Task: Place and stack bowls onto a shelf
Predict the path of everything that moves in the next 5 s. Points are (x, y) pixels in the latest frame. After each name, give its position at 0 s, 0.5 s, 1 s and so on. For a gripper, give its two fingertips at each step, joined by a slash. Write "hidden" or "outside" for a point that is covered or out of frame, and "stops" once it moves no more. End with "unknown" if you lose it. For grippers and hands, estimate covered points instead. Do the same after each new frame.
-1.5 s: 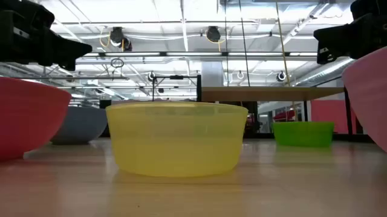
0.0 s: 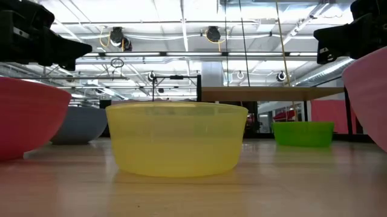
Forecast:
robot's left gripper: (92, 50)/(91, 50) (92, 50)/(91, 50) (92, 50)/(91, 50) (92, 50)/(91, 50) (92, 50)/(91, 49) (92, 48)/(92, 48) (92, 48)/(92, 48) (92, 48)/(92, 48) (96, 48)/(95, 48) (93, 0)/outside outside

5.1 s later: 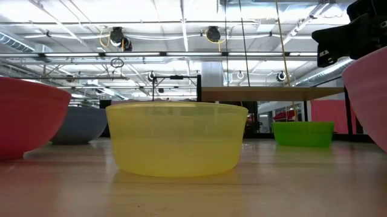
purple translucent bowl: hidden hidden hidden hidden hidden hidden hidden hidden (209, 39) (211, 21) (218, 28)
robot's left gripper: outside outside (120, 29)/(119, 29) (138, 66)/(132, 65) (152, 98)/(139, 100) (153, 129)/(142, 134) (154, 127)/(153, 127) (180, 77)/(180, 77) (202, 34)/(202, 34) (208, 15)/(208, 15) (220, 25)/(220, 25)

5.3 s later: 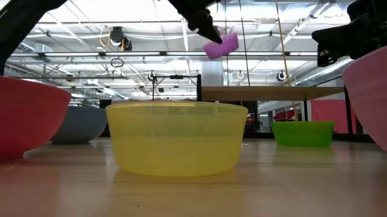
purple translucent bowl: (221, 46) (220, 69) (221, 77) (221, 81) stops
robot's left gripper: (221, 45)/(221, 45) (220, 64)/(220, 65) (220, 71)/(220, 71) (218, 70)/(218, 71) (211, 38)/(211, 33) (216, 26)/(216, 20) (198, 34)/(198, 24) (196, 38)/(196, 30) (197, 29)/(196, 20) stops
robot's right gripper: (316, 43)/(316, 43) (316, 43)/(316, 43) (316, 43)/(316, 43) (316, 43)/(316, 43) (313, 44)/(313, 44) (304, 40)/(304, 40) (301, 15)/(301, 15) (347, 19)/(347, 20) outside outside outside

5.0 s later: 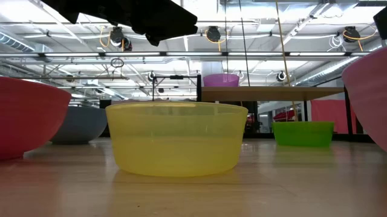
dark green bowl: hidden (379, 53) (352, 42) (302, 40) (282, 47) (285, 59) (288, 71) (288, 75) stops
robot's right gripper: outside outside (352, 29)/(352, 29) (289, 27)/(289, 27) (277, 44)/(277, 44) (284, 55)/(284, 55) (287, 67)/(287, 67) (288, 78)/(288, 78) (288, 78)/(288, 78) (285, 74)/(285, 74) (285, 61)/(286, 62)

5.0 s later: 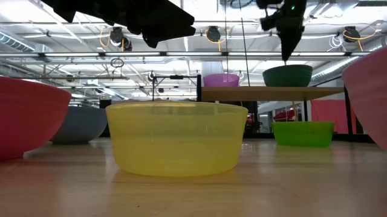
yellow translucent bowl: (177, 139) (177, 139) (177, 139) (177, 139) (177, 139) (177, 139) (177, 139) (177, 139) (177, 128) (192, 95) (207, 65)
robot's left gripper: (195, 31)/(193, 21) (194, 39)/(193, 30) (193, 46)/(191, 38) (171, 67)/(164, 59) (128, 79)/(114, 73) (125, 66)/(100, 59) (133, 74)/(94, 73) (126, 123)/(85, 132) (124, 124)/(121, 124) (155, 92)/(153, 92) (184, 60)/(184, 60)
robot's right gripper: (285, 61)/(286, 62) (281, 19)/(284, 24) (258, 11)/(259, 18) (264, 35)/(260, 44) (276, 58)/(272, 66) (272, 79)/(268, 86) (269, 76)/(266, 83) (269, 75)/(266, 82) (269, 75)/(265, 82) (268, 72)/(265, 80) (265, 71)/(263, 78)

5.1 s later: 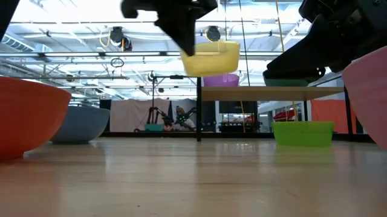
yellow translucent bowl: (210, 59) (218, 47) (223, 44) (218, 50) (221, 62) (220, 71) (221, 77) stops
robot's left gripper: (192, 55)/(192, 55) (208, 47)/(208, 47) (217, 47)/(217, 47) (215, 51)/(215, 51) (218, 62)/(217, 62) (216, 71)/(215, 72) (216, 67)/(214, 70) (200, 53)/(198, 52) (188, 34)/(184, 30) (180, 16)/(176, 9) (178, 25)/(175, 17)
robot's right gripper: (265, 71)/(263, 78) (265, 70)/(263, 78) (265, 71)/(263, 78) (264, 70)/(263, 77) (263, 65)/(262, 74) (263, 66)/(262, 74) (263, 66)/(262, 74) (265, 66)/(263, 74) (274, 67)/(269, 77) (276, 30)/(268, 47) outside

